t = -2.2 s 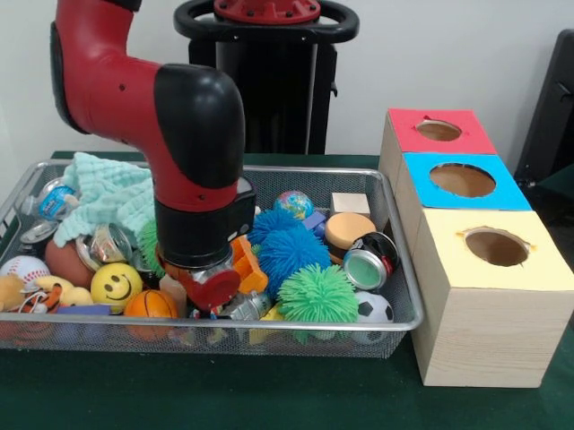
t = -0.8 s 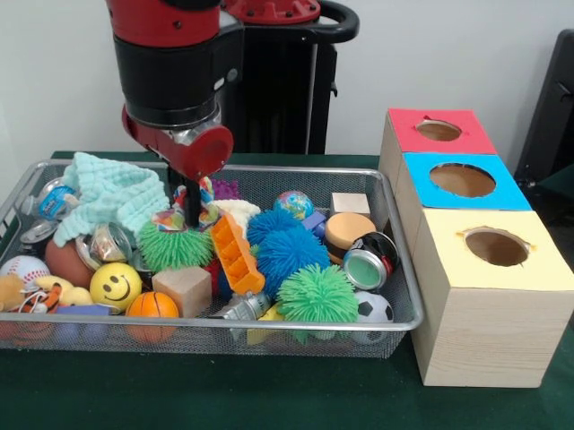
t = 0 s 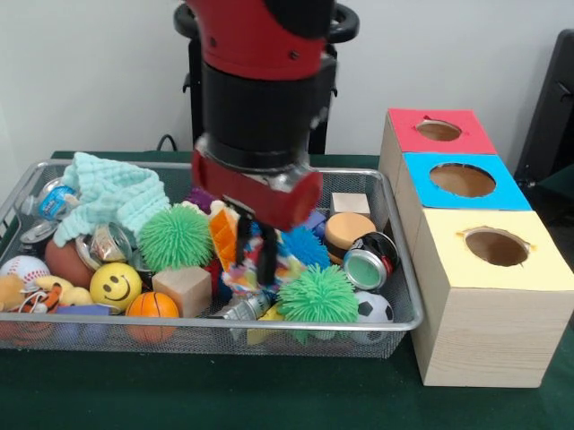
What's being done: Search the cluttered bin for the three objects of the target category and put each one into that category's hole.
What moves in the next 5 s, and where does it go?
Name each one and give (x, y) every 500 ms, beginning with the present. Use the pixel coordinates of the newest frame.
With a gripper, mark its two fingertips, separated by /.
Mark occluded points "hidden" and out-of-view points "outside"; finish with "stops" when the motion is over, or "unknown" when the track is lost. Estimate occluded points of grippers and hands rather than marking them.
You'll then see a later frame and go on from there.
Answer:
crumpled multicolored paper: (262, 267) (339, 305) (396, 306) (439, 284) (475, 268) (493, 273) (493, 274) (495, 272) (496, 268) (498, 261) (504, 250)
gripper: (252, 276)/(246, 273) (329, 323)/(323, 320) (378, 312)/(371, 309) (417, 294)/(411, 291) (457, 274)/(451, 270) (470, 283)/(464, 280) (471, 284)/(465, 281) (473, 283)/(467, 280) (474, 279)/(468, 276) (474, 271)/(468, 269) (486, 258)/(480, 255)

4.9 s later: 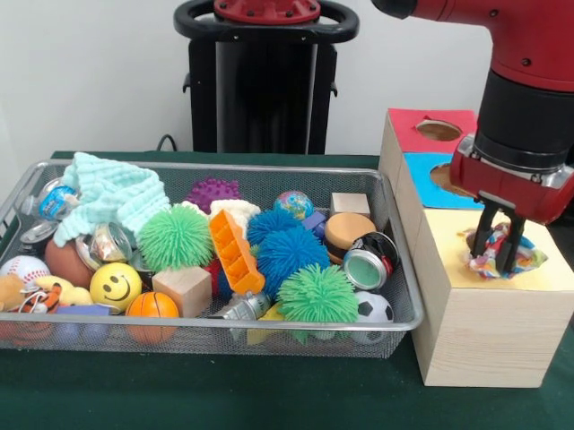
crumpled multicolored paper: (504, 254) (505, 238) (509, 235) (508, 235) (508, 233) (515, 239) stops
gripper: (483, 263)/(477, 260) (486, 244)/(480, 241) (490, 244)/(470, 234) (493, 247)/(459, 229) (491, 242)/(456, 224) (479, 233)/(444, 215) (473, 226)/(437, 207) (471, 221)/(437, 203) (454, 212)/(454, 212) (461, 216)/(461, 216) (474, 224)/(474, 224)

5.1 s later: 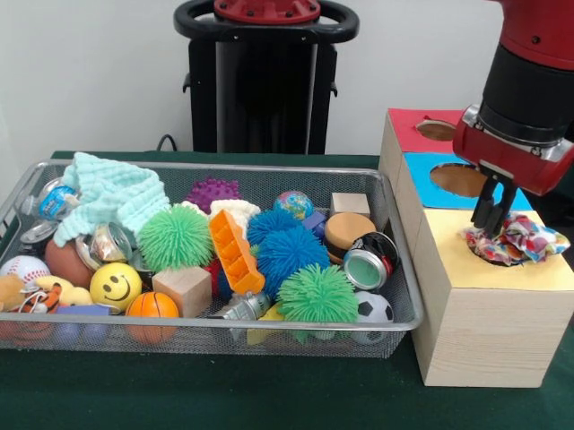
gripper: (475, 226)/(475, 226) (480, 227)/(480, 227) (476, 235)/(476, 235) (463, 261)/(463, 261) (459, 269)/(459, 269) (458, 268)/(458, 268) (455, 239)/(455, 239) (409, 232)/(409, 232) (420, 225)/(420, 225) (476, 219)/(476, 219) (492, 228)/(492, 228)

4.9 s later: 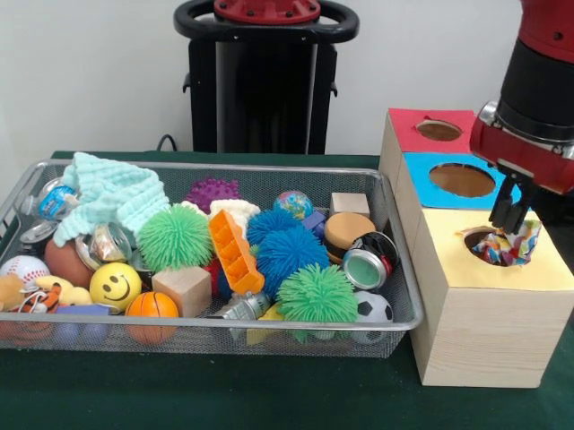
crumpled multicolored paper: (508, 244) (502, 245) (501, 248) (501, 251) hidden hidden (491, 256) (490, 252) (488, 249) stops
gripper: (491, 229)/(491, 229) (476, 241)/(476, 241) (471, 248)/(471, 248) (467, 259)/(467, 259) (448, 293)/(448, 293) (449, 293)/(449, 293) (455, 284)/(455, 284) (465, 244)/(465, 244) (433, 215)/(433, 215) (381, 208)/(381, 208) (316, 215)/(316, 215)

